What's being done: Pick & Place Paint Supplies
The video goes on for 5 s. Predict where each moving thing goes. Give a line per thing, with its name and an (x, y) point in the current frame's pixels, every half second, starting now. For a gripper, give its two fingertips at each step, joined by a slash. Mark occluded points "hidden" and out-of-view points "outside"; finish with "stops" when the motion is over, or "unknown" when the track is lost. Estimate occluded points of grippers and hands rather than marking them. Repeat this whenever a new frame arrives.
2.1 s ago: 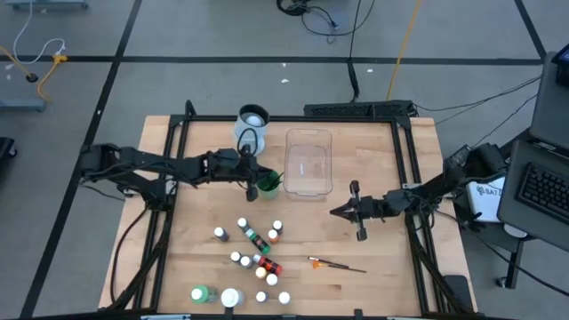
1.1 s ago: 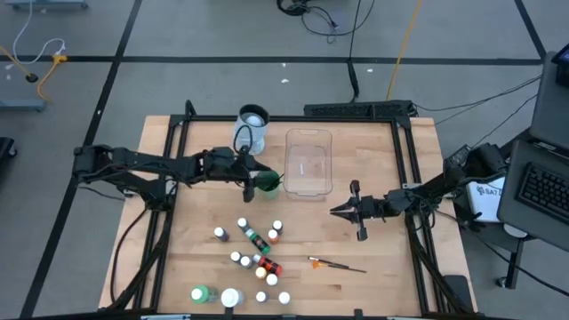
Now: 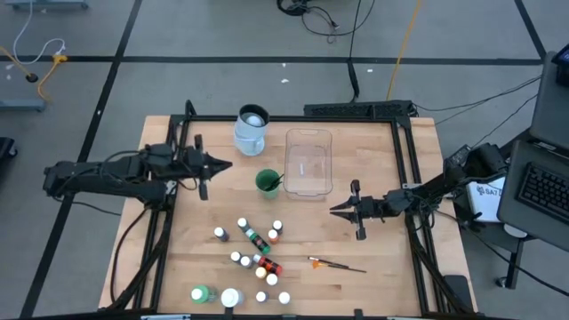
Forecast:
paintbrush with orange fan bristles: (340, 268) (340, 268) (340, 268) (340, 268) (340, 268) (340, 268) (340, 268) (341, 268) (344, 266) (330, 255) (307, 230)
black paintbrush with silver ferrule: (328, 262) (328, 262) (328, 262) (328, 262) (328, 262) (328, 262) (328, 262) (331, 257) (338, 245) (349, 233) (362, 225)
robot's left gripper: (233, 163)/(233, 163) (228, 165)/(228, 166) (225, 180)/(225, 180) (227, 189)/(227, 189) (227, 190)/(227, 190) (228, 190)/(227, 191) (228, 191)/(228, 192) (228, 191)/(228, 191) (227, 190)/(227, 190) (227, 187)/(227, 187) (227, 185)/(227, 185)
robot's right gripper: (329, 211)/(329, 209) (329, 212)/(329, 209) (329, 212)/(329, 209) (329, 211)/(329, 210) (320, 221)/(320, 219) (349, 255)/(349, 255) (356, 277)/(356, 267) (357, 269)/(358, 261) (364, 264)/(364, 263) (349, 252)/(349, 252) (318, 213)/(318, 213)

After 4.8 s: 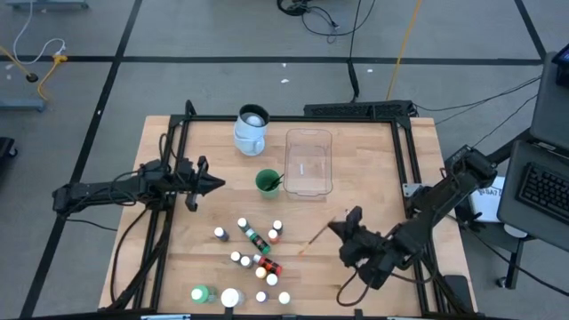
paintbrush with orange fan bristles: (317, 236) (293, 220) (269, 222) (266, 228) (266, 230) (268, 230) (263, 208) (256, 184) hidden hidden (264, 187)
black paintbrush with silver ferrule: (357, 228) (368, 220) (373, 218) stops
robot's left gripper: (225, 183)/(225, 183) (233, 201)/(232, 202) (259, 208)/(256, 217) (274, 216)/(270, 230) (275, 224)/(271, 234) (272, 230)/(272, 230) (255, 197)/(255, 197) (260, 170)/(260, 170) (274, 170)/(274, 170) (275, 172)/(275, 173) (274, 173)/(275, 179)
robot's right gripper: (329, 222)/(329, 222) (300, 209)/(300, 209) (276, 208)/(276, 208) (269, 217)/(269, 217) (270, 219)/(270, 219) (272, 219)/(272, 219) (292, 206)/(292, 206) (324, 223)/(324, 223) (331, 218)/(331, 218) stops

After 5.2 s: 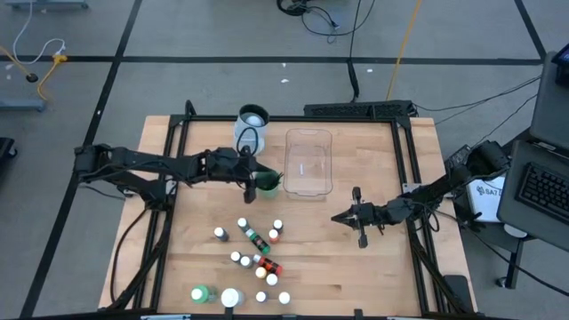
black paintbrush with silver ferrule: (373, 218) (373, 218) (373, 218) (373, 218) (373, 218) hidden hidden hidden (325, 209) (310, 217) (290, 226)
robot's left gripper: (272, 170)/(273, 179) (231, 171)/(232, 175) (226, 187)/(226, 188) (229, 188)/(229, 188) (229, 187)/(229, 188) (229, 187)/(229, 189) (229, 188)/(229, 189) (229, 188)/(229, 189) (228, 181)/(228, 182) (230, 184)/(230, 185) (244, 201)/(243, 202)
robot's right gripper: (331, 219)/(331, 219) (331, 219)/(331, 219) (331, 219)/(331, 219) (327, 225)/(327, 225) (361, 220)/(361, 220) (369, 224)/(373, 219) (380, 224)/(386, 220) (379, 219)/(380, 219) (338, 210)/(338, 210) (323, 201)/(323, 201) (299, 221)/(299, 221)

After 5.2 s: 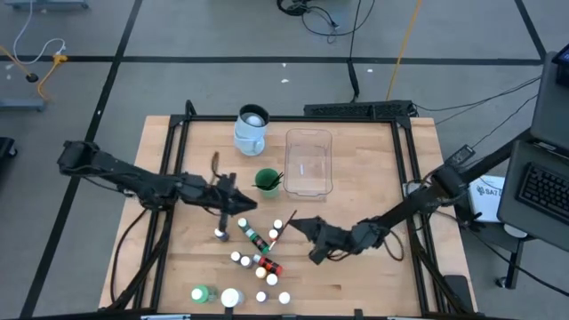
black paintbrush with silver ferrule: (283, 230) (278, 239) (277, 241) (276, 241) (275, 237) (275, 232) (274, 222) (261, 183) (271, 177) stops
robot's left gripper: (258, 204)/(258, 207) (282, 218)/(279, 232) (284, 222)/(281, 237) (283, 226)/(279, 240) (283, 225)/(279, 240) (283, 226)/(283, 228) (276, 219)/(276, 219) (261, 177)/(261, 177) (272, 171)/(272, 171) (275, 174)/(275, 175) (274, 170)/(275, 177)
robot's right gripper: (289, 223)/(289, 223) (283, 232)/(283, 232) (282, 235)/(282, 235) (282, 229)/(282, 229) (280, 226)/(280, 226) (280, 221)/(280, 221) (292, 211)/(292, 211) (311, 222)/(311, 222) (320, 212)/(320, 212) stops

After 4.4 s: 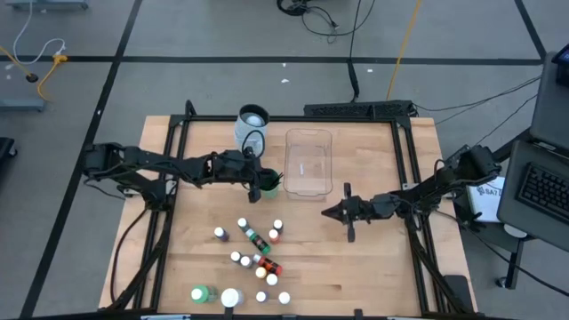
robot's left gripper: (275, 174)/(275, 175) (274, 171)/(275, 177) (233, 170)/(232, 176) (223, 182)/(223, 182) (226, 177)/(226, 177) (227, 166)/(227, 167) (229, 176)/(229, 177) (227, 168)/(227, 169) (226, 163)/(226, 164) stops
robot's right gripper: (321, 212)/(321, 212) (321, 212)/(321, 212) (321, 213)/(321, 213) (321, 212)/(321, 212) (320, 211)/(320, 211) (320, 212)/(320, 212) (320, 211)/(320, 211) (319, 202)/(319, 202) (319, 202)/(319, 202) (297, 206)/(297, 200) (279, 218)/(276, 208)

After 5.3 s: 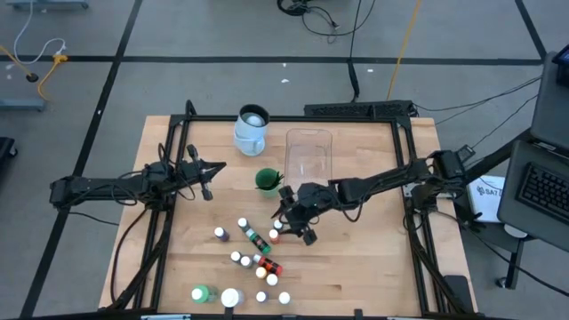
black paint bottle with white cap: (278, 228) (278, 228) (278, 228) (278, 228) (278, 228) (286, 214) (292, 178) (292, 147) (294, 142) stops
robot's right gripper: (278, 231)/(272, 216) (279, 231)/(273, 215) (281, 231)/(276, 216) (275, 231)/(270, 217) (275, 228)/(273, 220) (280, 222)/(278, 215) (296, 153)/(297, 146) (287, 145)/(288, 139) (292, 138)/(294, 132) stops

